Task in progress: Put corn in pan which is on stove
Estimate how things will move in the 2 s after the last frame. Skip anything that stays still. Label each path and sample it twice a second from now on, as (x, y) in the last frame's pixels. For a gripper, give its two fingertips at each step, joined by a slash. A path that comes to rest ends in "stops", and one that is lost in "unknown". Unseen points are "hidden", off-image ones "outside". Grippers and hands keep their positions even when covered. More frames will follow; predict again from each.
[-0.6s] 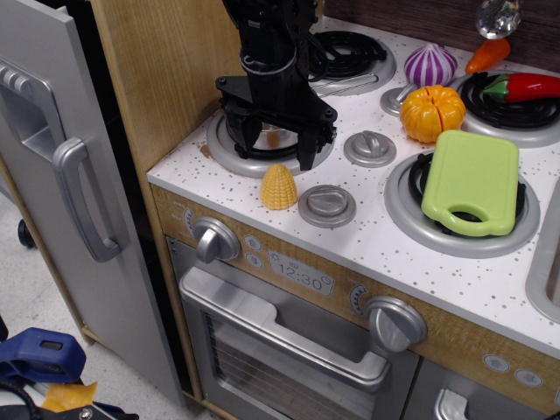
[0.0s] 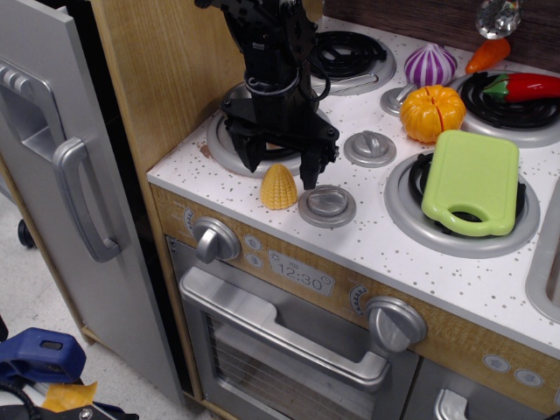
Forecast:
yellow toy corn: (278, 188) (280, 188) (278, 173) (271, 136) (264, 100)
black robot gripper: (252, 171)/(310, 188) (259, 178)/(304, 191) (260, 168)/(297, 178) (254, 131)/(289, 143) (248, 94)/(281, 107)

